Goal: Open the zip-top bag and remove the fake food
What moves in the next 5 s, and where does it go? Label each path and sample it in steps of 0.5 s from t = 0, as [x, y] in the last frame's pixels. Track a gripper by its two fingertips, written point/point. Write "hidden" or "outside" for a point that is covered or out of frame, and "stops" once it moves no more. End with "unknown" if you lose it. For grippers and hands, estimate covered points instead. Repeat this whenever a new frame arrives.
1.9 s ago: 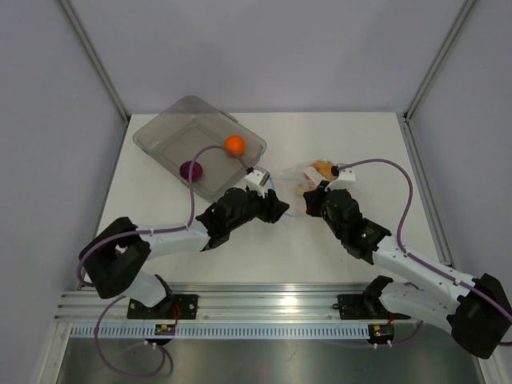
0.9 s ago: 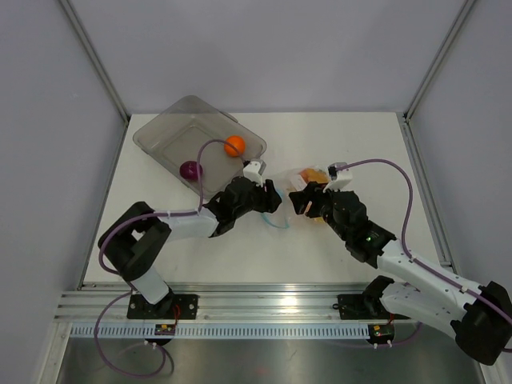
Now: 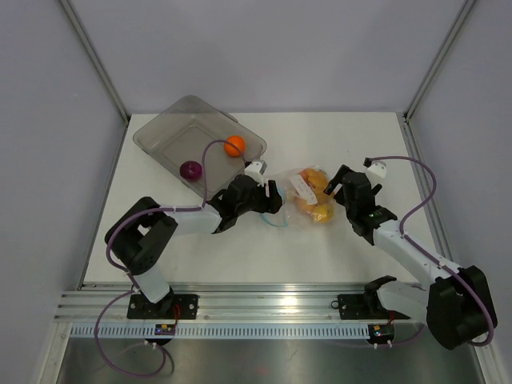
clear zip-top bag with blue seal: [298, 197] [297, 197] [296, 194] [292, 196] [288, 198] stops
yellow-orange fake ginger root: [317, 184] [315, 184] [312, 183] [308, 184] [303, 185] [299, 186] stops
yellow fake lemon: [322, 213] [321, 213] [315, 212] [310, 214] [306, 215] [302, 217] stops
fake peach: [306, 202] [304, 202] [300, 201] [297, 203] [293, 204] [290, 206] stops
red-orange fake tomato: [308, 178] [306, 178] [304, 178] [300, 180] [295, 182] [291, 184] stops
white fake radish with green leaves: hidden hidden [322, 189] [318, 191] [314, 192] [310, 194] stops
robot's left gripper: [268, 198]/[284, 201] [272, 196]/[288, 199] [272, 200]/[288, 203] [273, 198]/[289, 202] [276, 196]/[292, 198] [277, 195]/[292, 197] [280, 196]/[291, 197] [284, 198]/[288, 199] [285, 200]/[289, 200] [285, 201]/[290, 202] [288, 203]/[294, 203]
robot's right gripper: [331, 182]/[352, 193] [324, 184]/[339, 194] [324, 188]/[327, 190] [323, 192]/[323, 192] [321, 193]/[321, 193] [312, 193]/[312, 193] stops

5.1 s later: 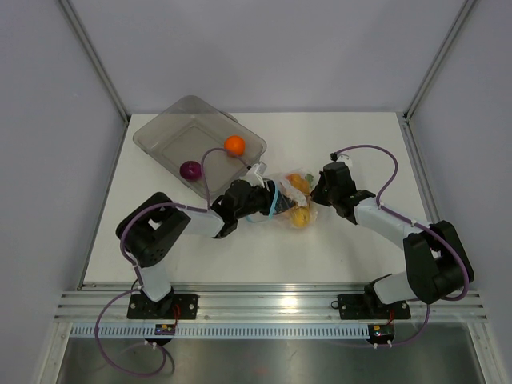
clear zip-top bag with blue seal: [285, 198] [286, 199] [293, 202] [303, 198] [308, 200] stops
yellow-orange fake ginger root: [298, 186] [297, 188] [298, 197] [292, 190] [295, 196] [282, 192] [264, 186] [233, 168] [210, 165] [213, 174] [214, 176]
yellow fake lemon: [300, 217] [297, 217] [295, 222] [304, 220] [310, 222] stops
fake peach: [289, 204] [288, 202] [292, 201] [301, 199] [307, 201] stops
red-orange fake tomato: [291, 184] [292, 183] [304, 185] [319, 184] [326, 186] stops
white fake radish with green leaves: [310, 194] [311, 195] [317, 200] [329, 205] [334, 208] stops
robot's left gripper: [289, 203]/[295, 203] [289, 202]/[292, 202] [288, 201]/[291, 201] [282, 197]/[285, 196] [284, 201]/[286, 200] [273, 200]/[276, 199] [255, 191]/[258, 191] [225, 175]/[228, 174] [203, 173]/[205, 171] [200, 177]/[208, 168] [218, 177]/[226, 172]
robot's right gripper: [312, 194]/[312, 194] [313, 193]/[313, 193] [335, 193]/[335, 193] [348, 198]/[348, 198] stops

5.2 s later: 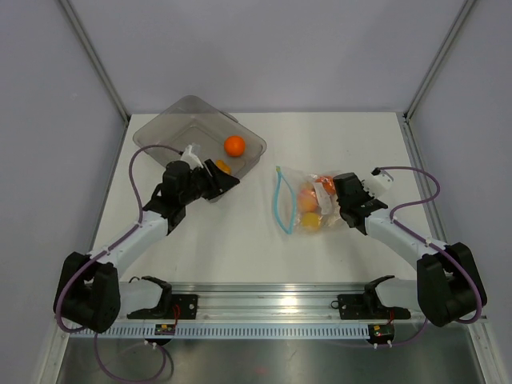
red-orange fake tomato: [326, 186] [326, 186] [325, 186] [324, 186] [322, 187] [318, 188] stops
robot's left gripper: [231, 184]/[238, 180] [256, 205]/[263, 203] [269, 205]/[275, 204] [281, 213]/[288, 212] [294, 219]/[301, 218] [296, 222]/[305, 220] [297, 222]/[308, 222] [299, 225]/[312, 225] [300, 228]/[315, 229] [303, 228]/[319, 230] [308, 229]/[321, 231]
robot's right gripper: [351, 198]/[351, 198] [350, 199]/[350, 199] [348, 198]/[348, 198] [346, 198]/[346, 198] [344, 198]/[344, 198] [343, 198]/[343, 198] [343, 198]/[343, 198] [342, 194]/[342, 194] [339, 195]/[339, 195] [336, 195]/[336, 195] [334, 195]/[334, 195]

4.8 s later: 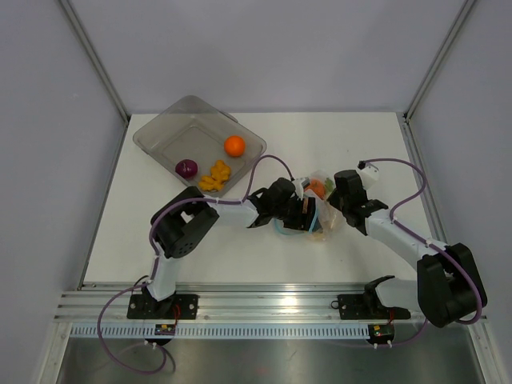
yellow fake lemon: [316, 230] [315, 229] [303, 225] [291, 215] [277, 201] [245, 179] [219, 174] [211, 178] [211, 185] stops
red-orange fake tomato: [315, 190] [316, 189] [324, 188] stops
robot's left gripper: [307, 229]/[322, 231] [307, 229]/[320, 230] [298, 222]/[310, 222] [288, 216]/[299, 214] [273, 205]/[284, 203] [240, 184]/[251, 180] [209, 177]/[220, 170] [200, 183]/[215, 171] [196, 181]/[213, 168] [206, 193]/[221, 180] [233, 203]/[248, 194]
robot's right gripper: [334, 196]/[334, 196] [336, 195]/[336, 195] [347, 197]/[347, 197] stops

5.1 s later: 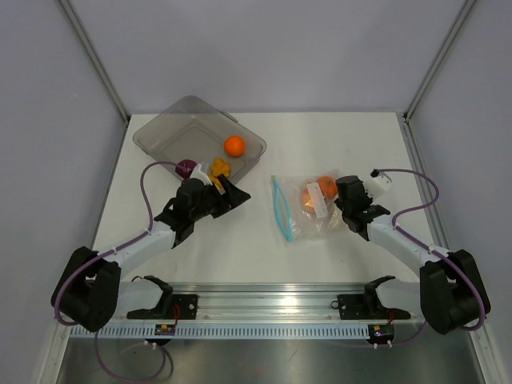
fake peach: [312, 200] [312, 200] [312, 200] [308, 200] [303, 200] stops
red-orange fake tomato: [326, 187] [326, 187] [326, 187] [322, 187] [318, 187] [313, 187] [310, 188] [311, 188] [316, 187] stops
white fake radish with green leaves: [337, 210] [337, 210] [337, 210] [334, 208] [330, 206] [326, 205] [323, 205] [324, 205] [329, 204] stops
robot's left gripper: [234, 204]/[249, 196] [258, 208]/[265, 205] [270, 214]/[277, 211] [280, 216]/[286, 213] [284, 216]/[291, 213] [285, 211]/[296, 208] [284, 211]/[294, 208] [279, 211]/[288, 208] [270, 206]/[279, 202] [269, 210]/[280, 205] [282, 201]/[285, 200]
robot's right gripper: [346, 198]/[346, 198] [346, 198]/[346, 198] [346, 198]/[346, 198] [346, 198]/[346, 198] [340, 199]/[340, 199] [332, 197]/[332, 197] [329, 197]/[329, 197] [330, 196]/[330, 196] [339, 195]/[339, 195] stops

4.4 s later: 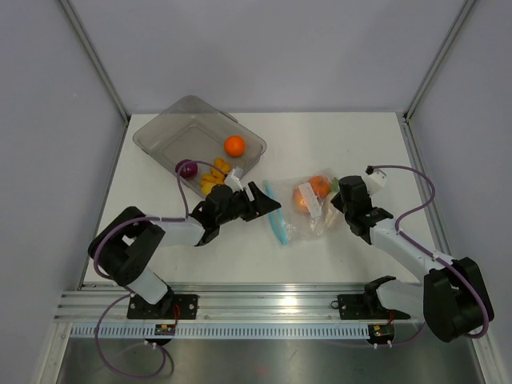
robot's left gripper: [269, 209]/[280, 204] [280, 202]/[285, 200] [283, 196]/[283, 196] [276, 190]/[278, 188] [272, 195]/[275, 191] [263, 200]/[266, 198] [266, 212]/[267, 212] [286, 216]/[289, 214] [291, 212]/[297, 208] [287, 213]/[297, 209] [285, 214]/[294, 210]

